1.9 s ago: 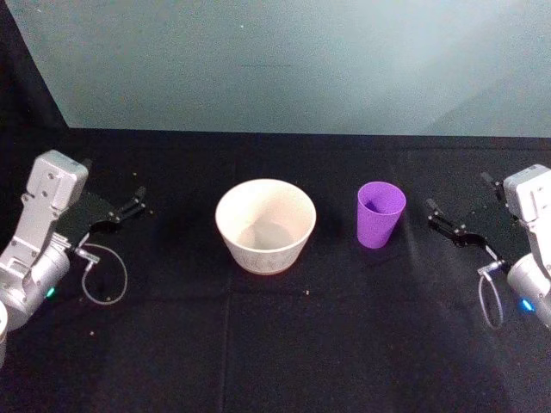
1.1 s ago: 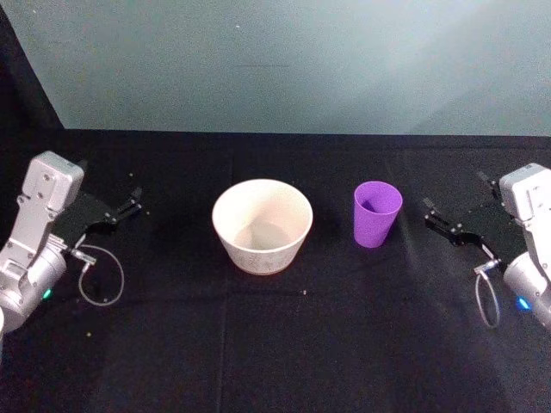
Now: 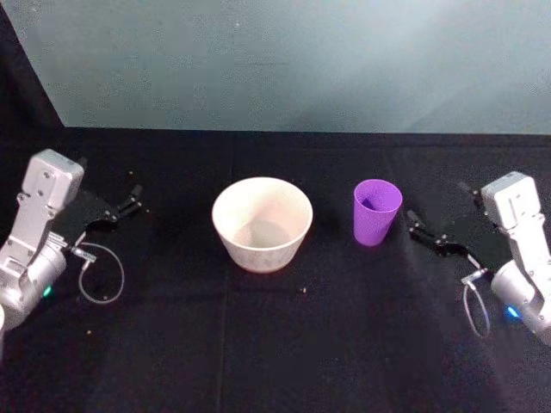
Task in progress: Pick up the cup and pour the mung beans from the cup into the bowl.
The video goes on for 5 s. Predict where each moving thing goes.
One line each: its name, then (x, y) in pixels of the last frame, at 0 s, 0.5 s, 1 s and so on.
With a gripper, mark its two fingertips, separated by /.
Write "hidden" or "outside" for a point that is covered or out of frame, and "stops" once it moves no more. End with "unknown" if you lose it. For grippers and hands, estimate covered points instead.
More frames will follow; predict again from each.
purple cup: (376, 213) (376, 213) (376, 211) (371, 206) (373, 188) (386, 163) stops
robot's right gripper: (413, 213)/(462, 185) (364, 227)/(408, 197) (347, 211)/(391, 188) (345, 204)/(381, 187) (349, 175)/(383, 158) (359, 154)/(396, 137) stops

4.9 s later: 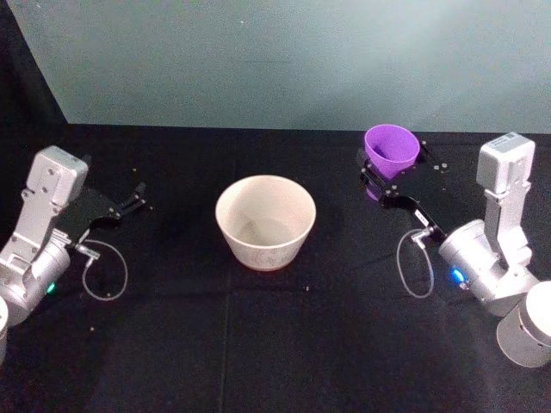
purple cup: (388, 160) (388, 160) (388, 165) (386, 165) (384, 164) (365, 159) (342, 152) (321, 148) (309, 159) (297, 169) (293, 174)
green mung beans: hidden hidden hidden hidden hidden hidden hidden (328, 155) (312, 167) (295, 178) (285, 186)
robot's right gripper: (359, 155)/(395, 137) (359, 155)/(395, 138) (359, 155)/(395, 137) (359, 155)/(395, 137) (359, 155)/(395, 137) (359, 155)/(395, 137) (335, 148)/(369, 122) (296, 162)/(317, 124) (281, 181)/(287, 140) (277, 189)/(273, 150) (279, 191)/(270, 155)

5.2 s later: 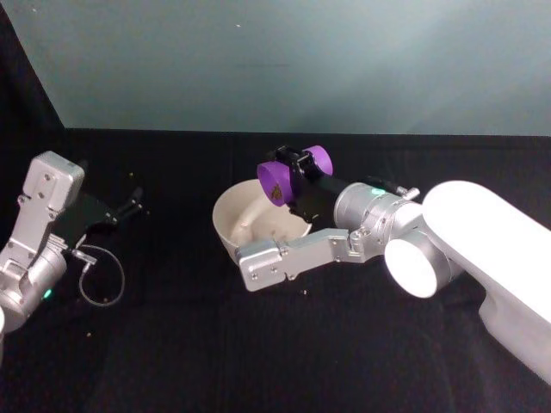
green mung beans: (283, 188) (275, 195) (269, 211) (268, 217) (269, 220) (269, 221) (268, 223) (267, 227) (264, 232) stops
robot's right gripper: (279, 193)/(269, 157) (277, 195)/(265, 160) (275, 195)/(263, 160) (276, 195)/(264, 160) (278, 195)/(265, 160) (279, 196)/(267, 161) (281, 194)/(267, 160) (282, 194)/(266, 160) (284, 194)/(262, 167) (287, 194)/(257, 174) (283, 188)/(258, 163)

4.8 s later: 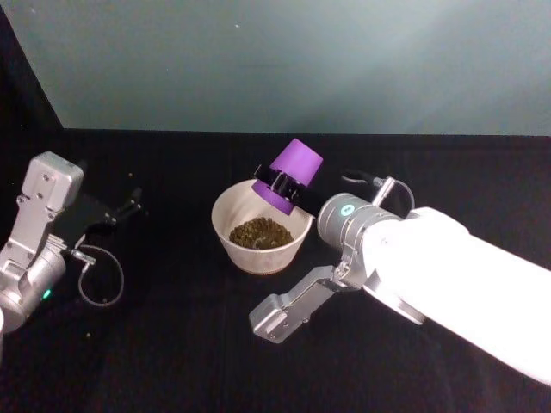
purple cup: (288, 176) (319, 173) (351, 169) (367, 181) (361, 206) (360, 214) stops
robot's right gripper: (288, 193)/(258, 174) (294, 161)/(297, 122) (343, 148)/(377, 120) (342, 181)/(375, 161) (339, 195)/(371, 176) (334, 197)/(377, 171) (334, 171)/(380, 141) (380, 133)/(430, 100) (409, 175)/(457, 148) (409, 184)/(457, 160) (409, 178)/(458, 156)

